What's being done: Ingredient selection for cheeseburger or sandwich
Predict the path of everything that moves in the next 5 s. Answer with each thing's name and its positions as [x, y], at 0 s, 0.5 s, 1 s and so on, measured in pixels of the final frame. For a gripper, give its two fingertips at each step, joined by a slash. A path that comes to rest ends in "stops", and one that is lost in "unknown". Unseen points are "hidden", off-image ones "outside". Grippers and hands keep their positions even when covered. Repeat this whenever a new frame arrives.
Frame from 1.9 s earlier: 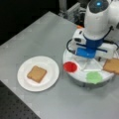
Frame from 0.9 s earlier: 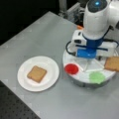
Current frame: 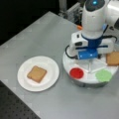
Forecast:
brown burger patty: hidden [75, 43] [73, 44] [72, 46] [71, 47] stops
red tomato slice: [77, 73] [81, 75] [86, 77] [88, 77] [90, 78] stops
green lettuce leaf: [104, 75] [108, 74] [111, 71] [113, 70] [113, 69] stops
bread slice: [115, 59] [114, 55] [113, 52] [113, 50] [112, 49] stops
gripper: [82, 59]/[98, 58] [82, 60]/[98, 57] [83, 62]/[97, 56] [83, 63]/[96, 56] [84, 63]/[96, 56] [84, 63]/[96, 56] [83, 62]/[97, 57] [83, 62]/[97, 57] [85, 61]/[99, 56] [85, 61]/[100, 54] [84, 58]/[100, 52]

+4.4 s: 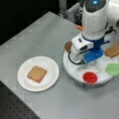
gripper: [85, 61]/[100, 55] [84, 59]/[100, 53] [82, 57]/[99, 52] [82, 53]/[99, 53] [79, 45]/[95, 50] [73, 37]/[87, 43] [68, 31]/[81, 36] [64, 30]/[74, 32] [62, 36]/[71, 36] [64, 39]/[71, 36] [65, 42]/[71, 38]

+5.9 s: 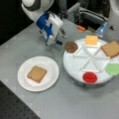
brown burger patty: [71, 47] [71, 47] [71, 47] [71, 47] [71, 47] [71, 47] [72, 47] [72, 45] [69, 43] [64, 40] [60, 37]
gripper: [62, 45]/[66, 38] [64, 47]/[68, 40] [66, 47]/[69, 40] [67, 47]/[70, 40] [68, 47]/[71, 40] [68, 46]/[71, 40] [69, 45]/[70, 42] [69, 43]/[69, 43] [68, 39]/[68, 39] [61, 34]/[61, 33] [57, 33]/[57, 33]

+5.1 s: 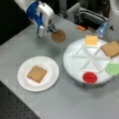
brown burger patty: [59, 36] [52, 38] [47, 45] [42, 52] [38, 60] [36, 66] [35, 68] [34, 69] [34, 69] [35, 70] [38, 74]
gripper: [56, 33]/[56, 33] [50, 34]/[50, 34] [43, 40]/[44, 39] [38, 50]/[39, 50] [36, 56]/[37, 56] [35, 63]/[35, 63] [33, 65]/[33, 65] [33, 66]/[33, 66] stops

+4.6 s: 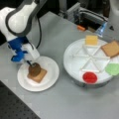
brown burger patty: [35, 70] [39, 75] stops
gripper: [33, 66]/[33, 66] [33, 66]/[34, 67] [30, 66]/[35, 67] [28, 65]/[36, 66] [30, 59]/[38, 60] [34, 55]/[42, 57] [42, 51]/[50, 56] [48, 48]/[57, 54] [58, 47]/[69, 53] [67, 46]/[79, 52] [72, 44]/[84, 51]

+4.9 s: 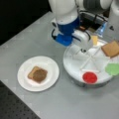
gripper: [71, 44]/[83, 51] [75, 46]/[87, 53] [79, 47]/[91, 55] [83, 46]/[96, 53] [83, 46]/[97, 53] [83, 51]/[97, 58] [83, 52]/[97, 58] [83, 53]/[97, 59] [83, 53]/[97, 59] [84, 54]/[98, 61] [84, 55]/[98, 61]

